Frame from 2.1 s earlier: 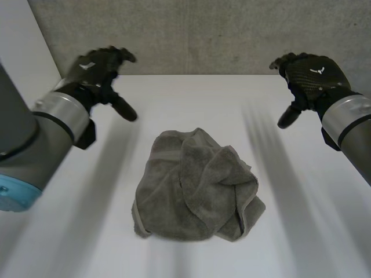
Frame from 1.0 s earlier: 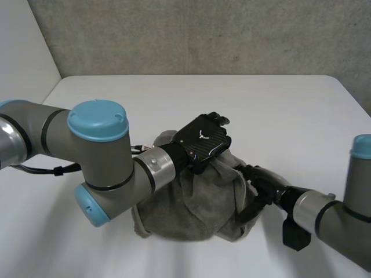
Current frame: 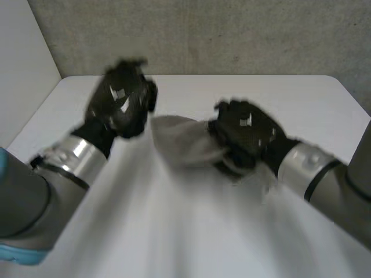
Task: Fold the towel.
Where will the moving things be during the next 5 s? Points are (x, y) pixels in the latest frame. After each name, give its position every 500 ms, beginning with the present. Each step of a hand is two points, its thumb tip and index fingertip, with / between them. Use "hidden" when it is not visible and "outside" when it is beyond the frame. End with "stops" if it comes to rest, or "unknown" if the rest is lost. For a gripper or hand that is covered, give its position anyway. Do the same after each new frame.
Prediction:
grey towel: (212, 152) (218, 158) (221, 159) (222, 166) (215, 170) (214, 169) (227, 166) (223, 166) (219, 167) (216, 168) (214, 168)
left robot hand: (141, 129)/(152, 109) (168, 180)/(186, 138) (174, 175)/(183, 155) (152, 159)/(157, 148) (137, 171)/(141, 157) (132, 175)/(136, 162) (140, 186)/(149, 170) (133, 178)/(141, 162) (126, 169)/(132, 154) (120, 165)/(126, 150) (117, 168)/(122, 152)
right robot hand: (229, 156)/(211, 130) (251, 165)/(238, 141) (272, 164)/(253, 141) (283, 172)/(264, 153) (288, 172)/(273, 156) (296, 163)/(281, 147) (313, 153)/(300, 138) (311, 157)/(297, 141) (310, 160)/(294, 143) (308, 162)/(292, 145) (306, 163)/(290, 147)

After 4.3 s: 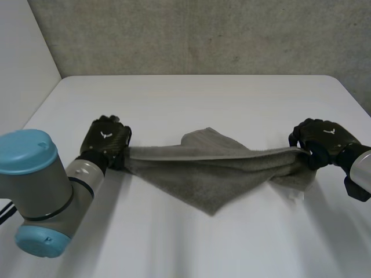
grey towel: (217, 167) (215, 168) (213, 168) (211, 169) (212, 169) (210, 169) (210, 169) (210, 169) (209, 169) (194, 164) (185, 14)
left robot hand: (121, 163)/(127, 149) (118, 166)/(124, 151) (115, 170)/(120, 154) (115, 169)/(120, 152) (126, 153)/(133, 134) (111, 161)/(118, 142) (108, 174)/(119, 157) (115, 163)/(123, 147) (116, 159)/(121, 141) (94, 141)/(100, 127) (43, 6)/(51, 0)
right robot hand: (309, 162)/(293, 145) (307, 163)/(291, 146) (305, 164)/(289, 148) (303, 165)/(287, 150) (300, 165)/(284, 150) (298, 167)/(282, 151) (296, 169)/(281, 153) (294, 172)/(277, 157) (293, 170)/(278, 156) (292, 160)/(275, 148) (310, 12)/(299, 0)

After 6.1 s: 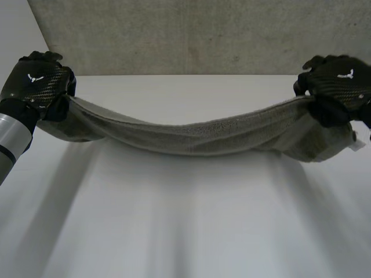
grey towel: (197, 134) (206, 161) (203, 146) (200, 148) (197, 150) (201, 151) (208, 152) (216, 152) (215, 161) (213, 165) (212, 168)
left robot hand: (63, 110)/(71, 95) (78, 142)/(86, 130) (64, 138)/(72, 125) (77, 137)/(86, 112) (89, 136)/(99, 99) (94, 145)/(105, 101) (95, 160)/(106, 114) (96, 175)/(108, 126) (97, 176)/(109, 127) (125, 164)/(137, 113) (141, 156)/(153, 104)
right robot hand: (313, 108)/(299, 93) (317, 171)/(301, 158) (343, 145)/(327, 130) (324, 138)/(307, 113) (305, 132)/(286, 96) (309, 135)/(291, 100) (327, 146)/(312, 120) (345, 156)/(334, 140) (229, 155)/(216, 134) (223, 162)/(201, 129) (236, 173)/(211, 136)

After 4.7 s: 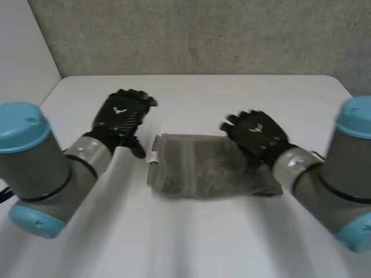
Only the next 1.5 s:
grey towel: (212, 166) (212, 169) (212, 173) (212, 176)
left robot hand: (143, 155)/(155, 104) (141, 156)/(152, 105) (139, 158)/(148, 106) (137, 159)/(144, 108)
right robot hand: (250, 167)/(223, 127) (227, 177)/(203, 143) (203, 187)/(182, 159) (179, 197)/(162, 175)

